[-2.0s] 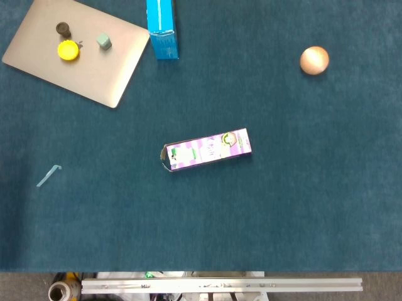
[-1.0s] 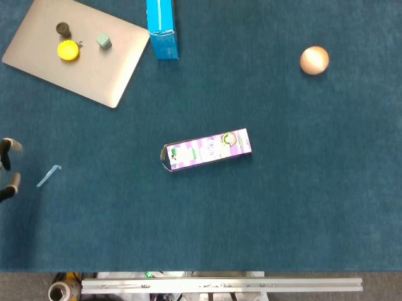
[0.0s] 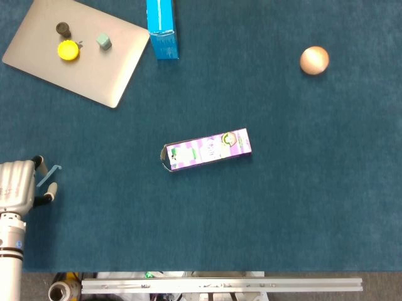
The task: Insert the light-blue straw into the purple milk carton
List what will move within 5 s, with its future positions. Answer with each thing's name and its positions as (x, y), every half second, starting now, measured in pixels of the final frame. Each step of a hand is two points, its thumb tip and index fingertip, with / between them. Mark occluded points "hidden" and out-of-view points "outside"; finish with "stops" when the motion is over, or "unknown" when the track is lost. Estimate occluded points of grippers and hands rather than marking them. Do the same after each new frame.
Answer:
light-blue straw strip: (49, 175) (49, 175) (49, 175) (49, 175) (49, 175) (49, 175) (58, 169) (97, 156) (145, 160) (172, 163) (181, 156)
left robot hand: (55, 184)/(46, 174) (50, 184)/(43, 174) (48, 182)/(41, 174) (48, 183)/(40, 176) (48, 180)/(41, 176) (46, 180)/(43, 178) (54, 173)/(52, 171) (92, 159)/(91, 156) (140, 161)/(140, 158) (167, 164)/(167, 161) (177, 160)/(174, 156)

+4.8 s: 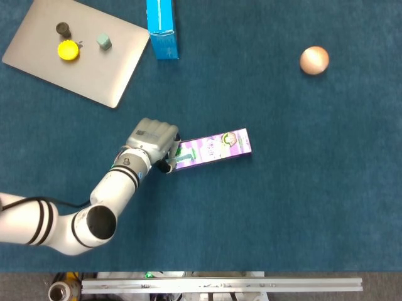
light-blue straw strip: (178, 159) (184, 153) (186, 151) (188, 150) (188, 149) (194, 145) stops
left robot hand: (173, 160)/(172, 157) (182, 159)/(176, 154) (186, 157)/(180, 151) (188, 156)/(183, 148) (189, 157)/(186, 147) (192, 158)/(194, 141) (195, 159)/(203, 136) (171, 141)/(183, 114) (106, 121)/(120, 87) (51, 141)/(58, 107) (32, 145)/(37, 111)
right robot hand: outside outside outside outside outside outside outside outside (397, 122)/(380, 90) (325, 131)/(292, 108) (265, 139)/(233, 125)

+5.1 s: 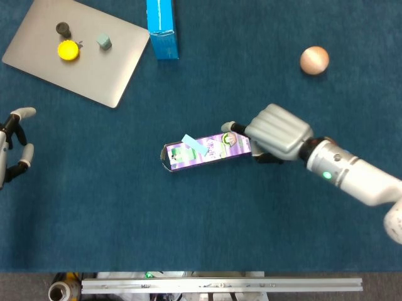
left robot hand: (30, 145)/(35, 112) (30, 148)/(35, 114) (32, 151)/(38, 117) (32, 152)/(38, 119) (32, 151)/(38, 119) stops
right robot hand: (253, 141)/(222, 129) (231, 148)/(197, 130) (227, 153)/(206, 145) (222, 153)/(205, 149) (218, 150)/(203, 146) (220, 154)/(205, 151) (222, 157)/(207, 155) (224, 160)/(209, 157) (224, 161)/(209, 158) (225, 159)/(210, 155) (222, 156)/(207, 152)

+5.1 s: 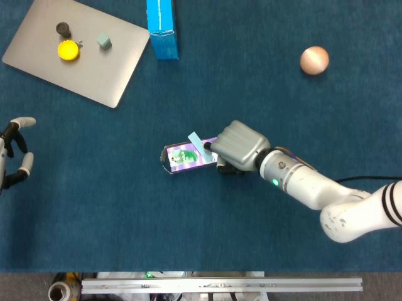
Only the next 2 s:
left robot hand: (30, 153)/(35, 121) (29, 152)/(34, 120) (28, 152)/(33, 120) (23, 154)/(28, 121) (21, 152)/(24, 119)
right robot hand: (221, 155)/(207, 152) (219, 158)/(205, 154) (217, 160)/(202, 156) (214, 162)/(199, 157) (217, 157)/(200, 151)

